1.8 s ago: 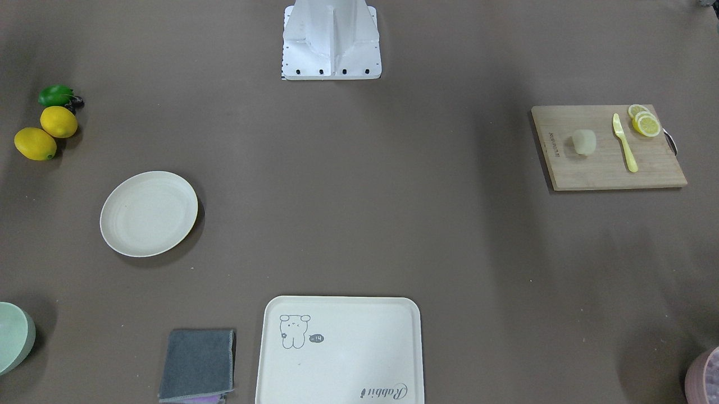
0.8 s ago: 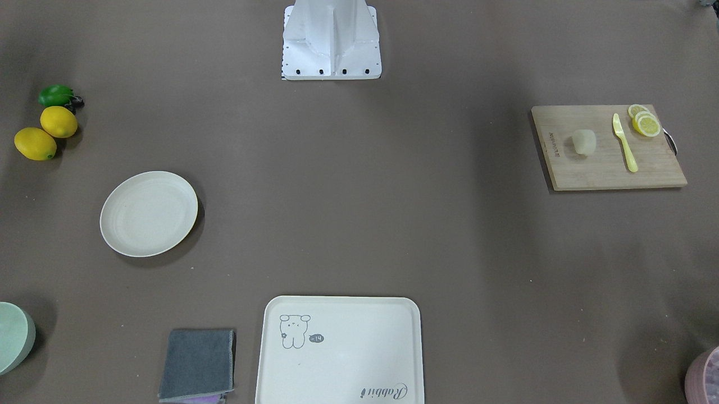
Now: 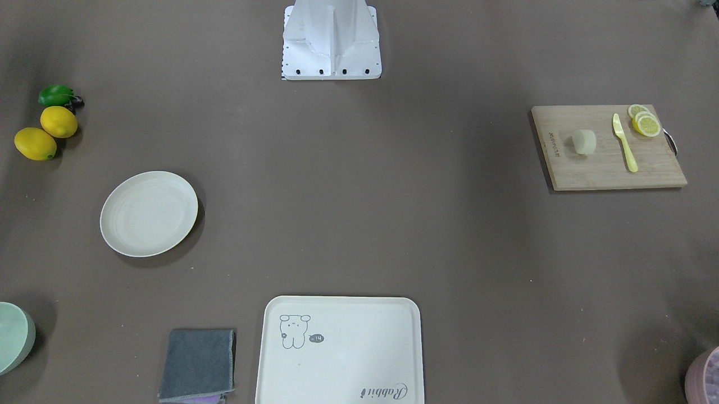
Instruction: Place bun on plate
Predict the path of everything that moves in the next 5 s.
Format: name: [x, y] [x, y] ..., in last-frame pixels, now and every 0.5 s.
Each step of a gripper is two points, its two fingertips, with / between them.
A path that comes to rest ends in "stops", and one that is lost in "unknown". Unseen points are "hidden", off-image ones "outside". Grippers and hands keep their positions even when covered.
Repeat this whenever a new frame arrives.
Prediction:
round white plate: [148, 213] [148, 213] [148, 213] [148, 213] [148, 213] [156, 213] [199, 207] [272, 195] [326, 185] [342, 178] [349, 181]
robot's right gripper: outside outside [29, 179]/outside [99, 212]/[59, 216] [121, 215]/[88, 217] [116, 215]/[109, 215] [144, 210]/[142, 210] [234, 200]/[232, 200] [296, 177]/[294, 178] [304, 175]/[303, 175] [316, 174]/[306, 175]

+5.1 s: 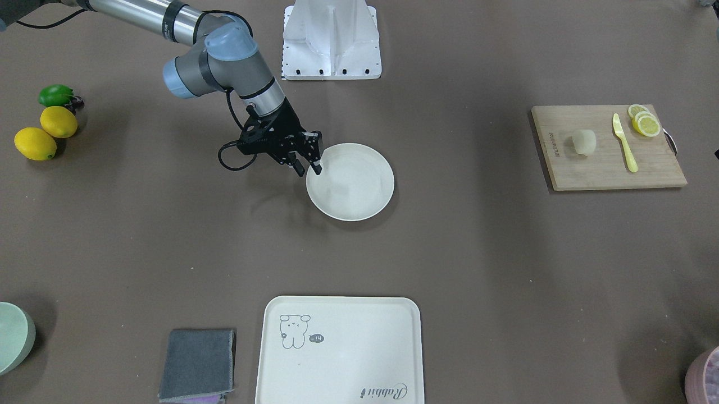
pale steamed bun: [584, 141] [584, 141] [584, 141] [584, 141] [584, 141] [584, 141] [584, 141] [580, 142] [574, 142] [523, 149] [459, 157]
robot's left gripper: outside/[718, 159] outside/[711, 160] [679, 174]/[641, 166] [615, 173]/[579, 166] [617, 152]/[583, 145] [596, 149]/[563, 144] [594, 149]/[563, 144] [586, 149]/[570, 146] [572, 148]/[568, 147] [537, 162]/[532, 160] [468, 168]/[463, 167]
robot's right gripper: [317, 174]/[304, 175] [296, 176]/[259, 176] [180, 175]/[135, 174] [28, 149]/outside outside outside stops

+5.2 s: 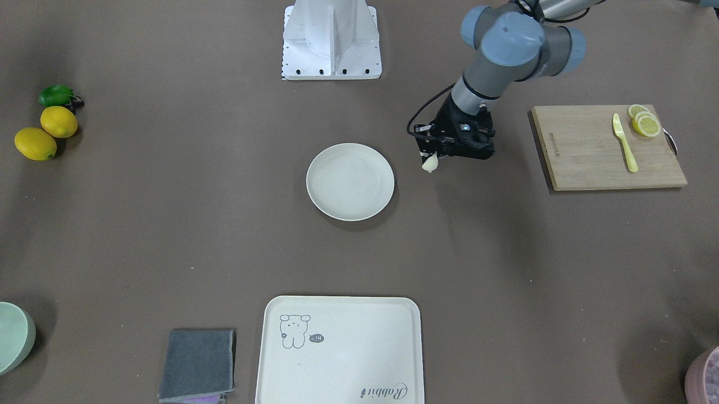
pale steamed bun: [433, 160] [387, 165] [357, 170] [356, 178] stops
robot's left gripper: [432, 163]/[428, 162] [370, 161]/[365, 160] [359, 171]/[351, 171] [369, 173]/[343, 172] [369, 169]/[338, 166] [423, 161]/[380, 158] [571, 171]/[520, 166] outside/[700, 151] outside outside outside

